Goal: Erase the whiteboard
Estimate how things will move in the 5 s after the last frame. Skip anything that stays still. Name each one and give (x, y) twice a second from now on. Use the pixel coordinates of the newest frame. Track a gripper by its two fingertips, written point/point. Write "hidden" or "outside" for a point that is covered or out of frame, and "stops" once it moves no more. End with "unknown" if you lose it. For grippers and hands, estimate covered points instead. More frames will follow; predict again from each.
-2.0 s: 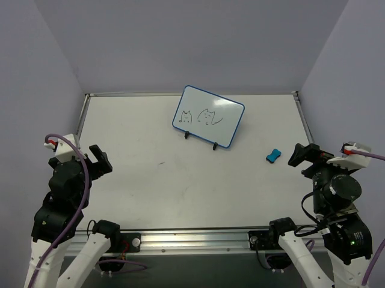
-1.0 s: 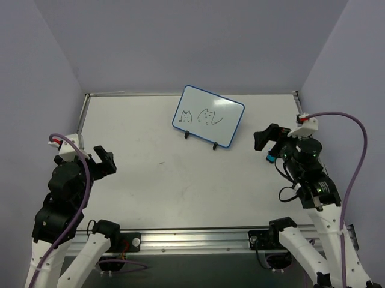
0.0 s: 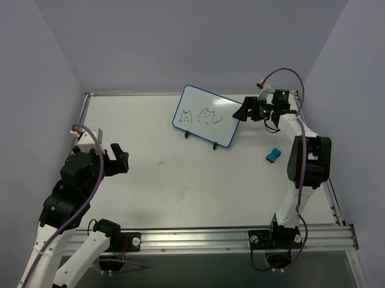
blue-framed whiteboard: (208, 116) (208, 116) (208, 116) (208, 116) (210, 112) (212, 108) (215, 97) (218, 88) (209, 105) (202, 107) (191, 111)
robot's left gripper: (104, 154)/(127, 153) (105, 154)/(128, 153) (106, 154)/(129, 154) (106, 154)/(129, 154) (106, 154)/(129, 154) (106, 154)/(129, 154) (106, 154)/(129, 154) (106, 153)/(129, 153) (112, 78)/(135, 80) (143, 78)/(147, 81) (141, 83)/(148, 89)
robot's right gripper: (234, 116)/(246, 115) (232, 116)/(242, 114) (230, 115)/(237, 113) (229, 115)/(230, 115) (226, 114)/(227, 114) (233, 106)/(233, 106) (242, 93)/(242, 93) (241, 86)/(241, 86) (232, 100)/(233, 100) (229, 101)/(230, 101) (219, 104)/(220, 104)

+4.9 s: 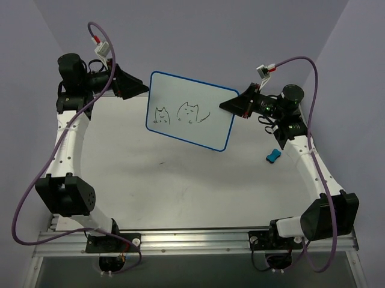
blue-framed whiteboard: (192, 111) (187, 113) (183, 119) (183, 118) (179, 111) (172, 128) (165, 146) (160, 155) stops
blue bone-shaped eraser: (274, 156) (274, 156) (274, 156) (274, 156) (274, 156) (274, 156) (274, 156) (273, 156) (270, 155) (267, 154) (227, 149)
robot's left gripper: (142, 81)/(148, 87) (146, 88)/(150, 95) (156, 94)/(156, 98) (157, 100)/(157, 100) (152, 90)/(152, 90) (145, 110)/(145, 110) (142, 138)/(142, 138) (141, 142)/(141, 142) stops
robot's right gripper: (220, 104)/(220, 104) (216, 106)/(217, 105) (215, 108)/(215, 107) (219, 108)/(219, 107) (230, 92)/(244, 87) (273, 115)/(293, 127) (275, 148)/(288, 156) (268, 151)/(278, 157) (269, 152)/(278, 158) (271, 155)/(276, 158) (218, 138)/(224, 138)

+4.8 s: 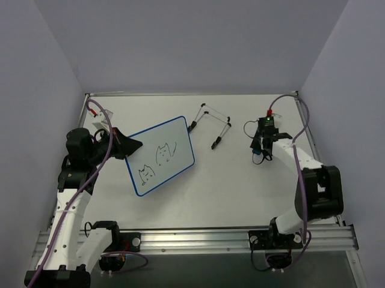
blue-framed whiteboard: (159, 156) (162, 158) (167, 158) (167, 158) (168, 158) (169, 156) (170, 152) (170, 151) (169, 149) stops
blue bone-shaped eraser: (257, 148) (166, 151) (171, 149) (183, 143) (194, 136) (175, 153) (159, 163) (159, 161) (165, 156) (161, 161) (158, 172)
robot's left gripper: (141, 142)/(141, 142) (143, 143)/(143, 143) (147, 145)/(147, 145) (147, 144)/(147, 144) (147, 145)/(147, 145) (146, 143)/(146, 143) (149, 139)/(149, 139) (149, 139)/(149, 139) (149, 137)/(149, 137) stops
robot's right gripper: (256, 147)/(262, 149) (165, 154)/(171, 151) (171, 153)/(176, 150) (172, 149)/(178, 146) (178, 142)/(183, 140) (171, 157)/(176, 154) (183, 146)/(188, 144) (157, 166)/(162, 162) (163, 157)/(169, 154) (148, 172)/(154, 168) (167, 171)/(173, 168)

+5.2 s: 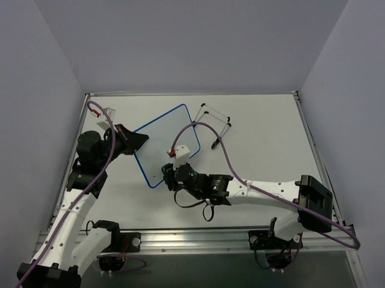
blue-framed whiteboard: (165, 145) (167, 144) (169, 142) (170, 144) (169, 148) (162, 146) (154, 140) (159, 137) (173, 136) (187, 136) (191, 138)
blue bone-shaped eraser: (166, 173) (158, 172) (150, 172) (175, 139) (222, 129) (244, 148) (243, 171) (243, 179) stops
robot's left gripper: (148, 135)/(148, 135) (148, 132)/(148, 132) (148, 133)/(148, 133) (150, 133)/(150, 133) (149, 139)/(149, 139) (140, 128)/(140, 128) (134, 129)/(134, 129) (134, 126)/(134, 126) (149, 120)/(149, 120) (162, 116)/(162, 116) (167, 118)/(167, 118)
robot's right gripper: (165, 177)/(171, 174) (164, 165)/(170, 162) (155, 166)/(161, 163) (175, 139)/(181, 137) (226, 130)/(232, 130) (253, 161)/(259, 164) (239, 172)/(245, 174) (233, 169)/(253, 176) (243, 119)/(264, 122) (231, 116)/(245, 113) (244, 105)/(253, 104)

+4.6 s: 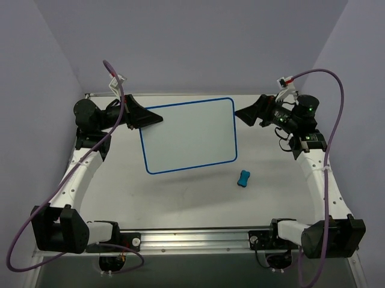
blue-framed whiteboard: (189, 136) (191, 138) (194, 140) (197, 140) (209, 124) (222, 109) (226, 104) (221, 111) (216, 119) (216, 119) (218, 114)
robot's left gripper: (162, 117)/(162, 117) (170, 119)/(170, 119) (171, 117)/(171, 117) (173, 114)/(173, 115) (146, 88)/(148, 84) (127, 113)/(138, 106) (129, 144)/(143, 142) (131, 148)/(146, 147) stops
robot's right gripper: (236, 112)/(250, 110) (239, 109)/(247, 106) (229, 121)/(232, 118) (226, 128)/(226, 128) (243, 113)/(244, 113) (250, 100)/(251, 100) (247, 90)/(248, 89) (240, 100)/(240, 100) (235, 110)/(235, 110) (237, 100)/(237, 100) (236, 103)/(237, 103)

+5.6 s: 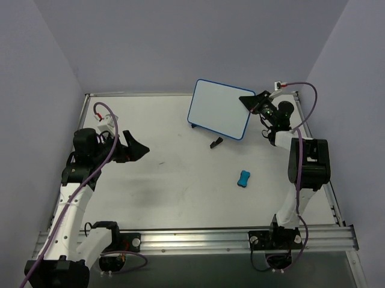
blue-framed whiteboard: (221, 109) (221, 110) (221, 113) (220, 115) (219, 117) (221, 119) stops
robot's left gripper: (134, 149)/(148, 148) (135, 149)/(149, 149) (135, 150)/(149, 149) (136, 150)/(150, 149) (137, 150)/(151, 150) (137, 150)/(151, 150) (136, 150)/(150, 149) (120, 152)/(138, 148) (88, 139)/(111, 133) (75, 155)/(102, 150) (77, 158)/(104, 155)
robot's right gripper: (240, 97)/(241, 97) (243, 94)/(244, 94) (241, 108)/(241, 108) (239, 116)/(239, 116) (237, 120)/(238, 120) (232, 132)/(238, 132) (230, 127)/(243, 127) (246, 113)/(266, 111) (278, 116)/(303, 125) (294, 140)/(323, 151) (296, 145)/(327, 155)

